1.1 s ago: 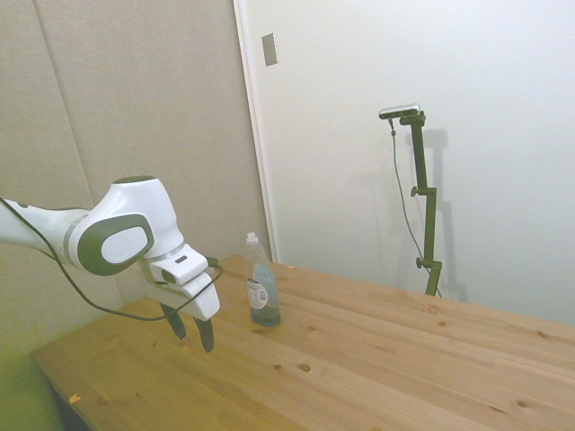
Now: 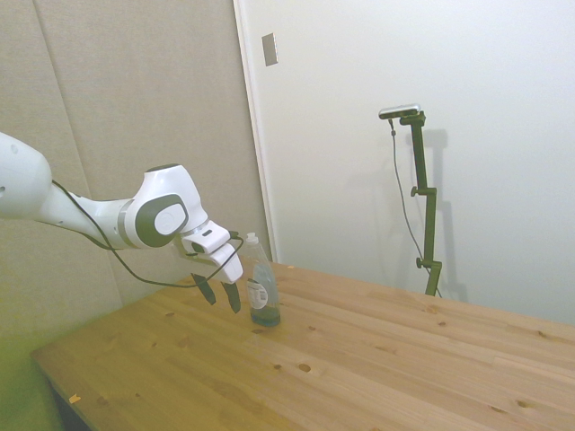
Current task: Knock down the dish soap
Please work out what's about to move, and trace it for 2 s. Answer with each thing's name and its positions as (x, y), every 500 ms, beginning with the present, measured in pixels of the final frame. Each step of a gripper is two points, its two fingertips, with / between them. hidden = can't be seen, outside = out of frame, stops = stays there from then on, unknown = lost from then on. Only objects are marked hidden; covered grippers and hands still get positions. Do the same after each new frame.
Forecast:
clear dish soap bottle: (261, 287) (261, 287) (261, 287) (267, 284) (287, 285)
gripper: (236, 308)/(215, 300) (242, 303)/(225, 297) (243, 292)/(236, 290) (257, 281)/(256, 281) (275, 266)/(275, 266)

